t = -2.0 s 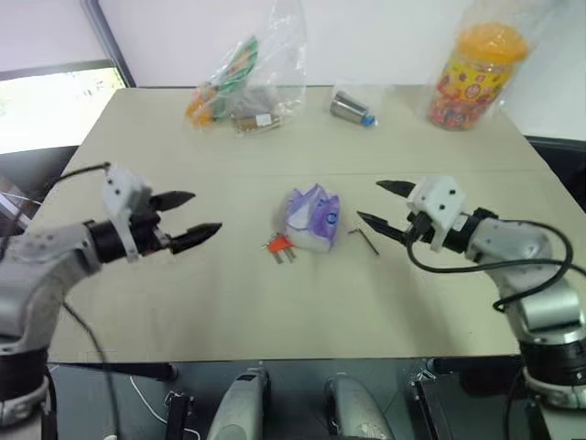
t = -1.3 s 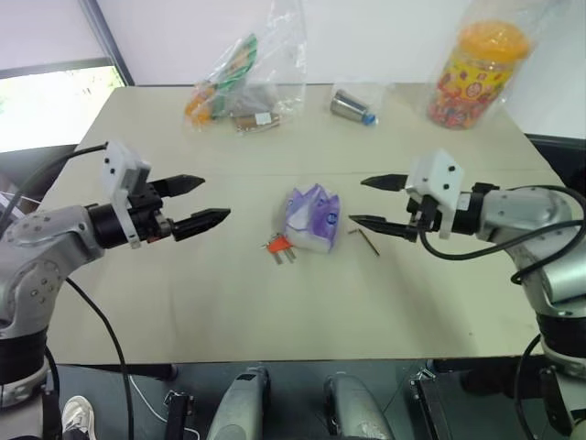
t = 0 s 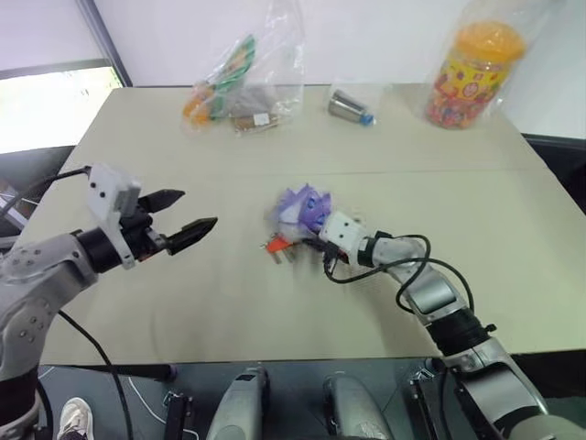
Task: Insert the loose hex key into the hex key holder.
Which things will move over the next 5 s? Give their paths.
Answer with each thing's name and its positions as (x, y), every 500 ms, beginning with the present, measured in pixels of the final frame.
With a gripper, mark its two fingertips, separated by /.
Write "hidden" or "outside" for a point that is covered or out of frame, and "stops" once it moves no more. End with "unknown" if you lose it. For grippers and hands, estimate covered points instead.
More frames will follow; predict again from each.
purple tissue pack: (303, 214) (397, 126) (556, 183) (539, 202) (516, 209) stops
orange hex key holder: (278, 246) (278, 246) (278, 246) (278, 246) (278, 246) (278, 246) (278, 246) (278, 246) (264, 249) (264, 249) (267, 236)
left gripper: (185, 192)/(218, 218) (193, 192)/(226, 217) (204, 187)/(235, 213) (206, 184)/(237, 209) (210, 185)/(240, 210) (212, 191)/(242, 219) (209, 209)/(237, 235) (202, 211)/(230, 236) (198, 211)/(227, 237) (198, 212)/(227, 238) (201, 207)/(230, 234)
right gripper: (309, 228)/(299, 239) (402, 129)/(385, 135) (531, 184)/(520, 192) (548, 186)/(524, 193) (524, 161)/(477, 164) (360, 136)/(327, 159) (306, 210)/(291, 243) (296, 217)/(283, 251) (282, 225)/(269, 260) (281, 229)/(269, 258) (281, 227)/(275, 242)

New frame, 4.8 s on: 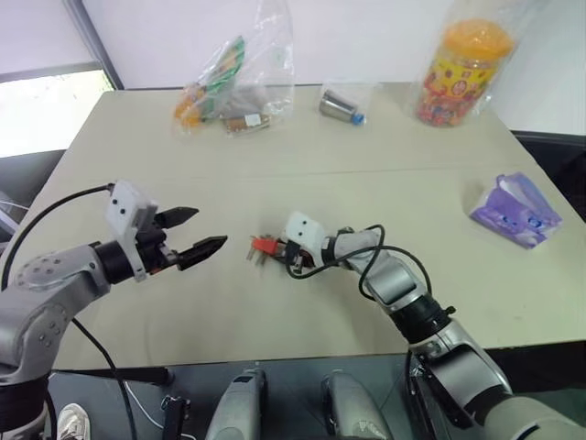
orange hex key holder: (264, 247) (272, 218) (273, 161) (272, 136) (270, 135) (272, 134) (275, 138) (271, 144) stops
metal hex key: hidden hidden (356, 237) (356, 237) (356, 237) (356, 237) (356, 237) (356, 237) (356, 237) (357, 237) (352, 159)
left gripper: (199, 210)/(228, 236) (204, 203)/(233, 230) (234, 137)/(258, 163) (252, 113)/(273, 140) (255, 121)/(274, 140) (257, 128)/(272, 137) (260, 132)/(274, 138) (257, 138)/(271, 144) stops
right gripper: (277, 239)/(270, 255) (287, 208)/(283, 223) (287, 145)/(288, 167) (285, 118)/(289, 144) (284, 116)/(287, 141) (286, 114)/(289, 140) (285, 108)/(289, 152) (325, 152)/(315, 196) (359, 202)/(342, 233) (360, 221)/(350, 235) (354, 144)/(348, 147)

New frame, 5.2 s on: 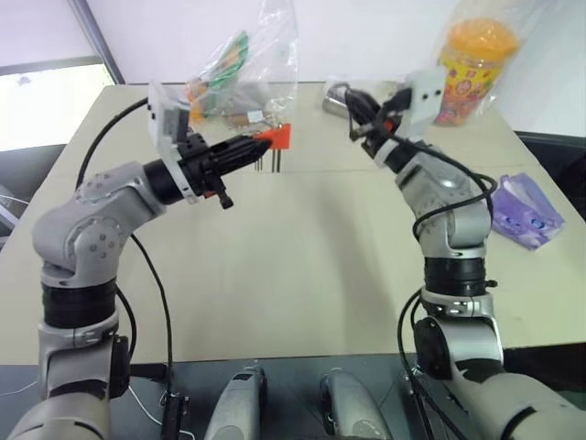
orange hex key holder: (272, 141) (284, 124) (286, 118) (288, 116) (288, 115) (288, 115) (290, 117) (294, 121) (292, 125) (300, 169) (323, 225)
metal hex key: (348, 107) (321, 41) (307, 44) (304, 53) (301, 57) (300, 61) (304, 67) (316, 95) (304, 131) (311, 173) (331, 228)
left gripper: (258, 137)/(272, 141) (271, 121)/(285, 125) (273, 114)/(287, 118) (275, 112)/(289, 116) (276, 112)/(289, 115) (276, 112)/(290, 115) (278, 112)/(292, 116) (281, 113)/(296, 119) (279, 117)/(294, 122) (289, 163)/(301, 166) (317, 220)/(324, 222)
right gripper: (352, 90)/(345, 92) (326, 17)/(320, 19) (311, 17)/(304, 19) (308, 27)/(301, 28) (304, 31)/(297, 33) (303, 36)/(296, 38) (309, 41)/(301, 44) (332, 60)/(318, 67) (346, 62)/(306, 84) (372, 76)/(332, 96) (388, 88)/(346, 112)

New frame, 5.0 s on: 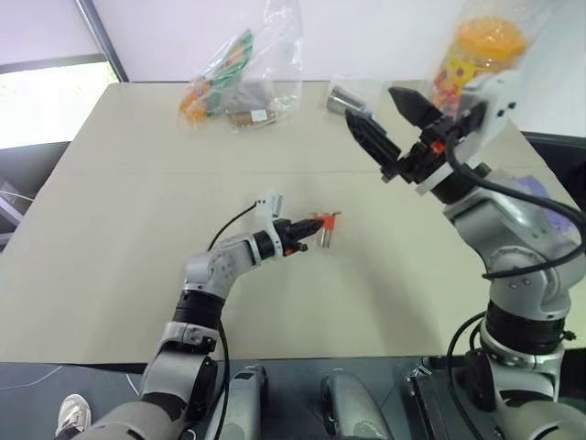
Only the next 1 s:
orange hex key holder: (323, 225) (313, 233) (313, 235)
left gripper: (317, 220)/(324, 222) (292, 220)/(317, 223) (249, 172)/(276, 201)
right gripper: (388, 88)/(346, 112) (382, 93)/(340, 117) (379, 165)/(350, 202)

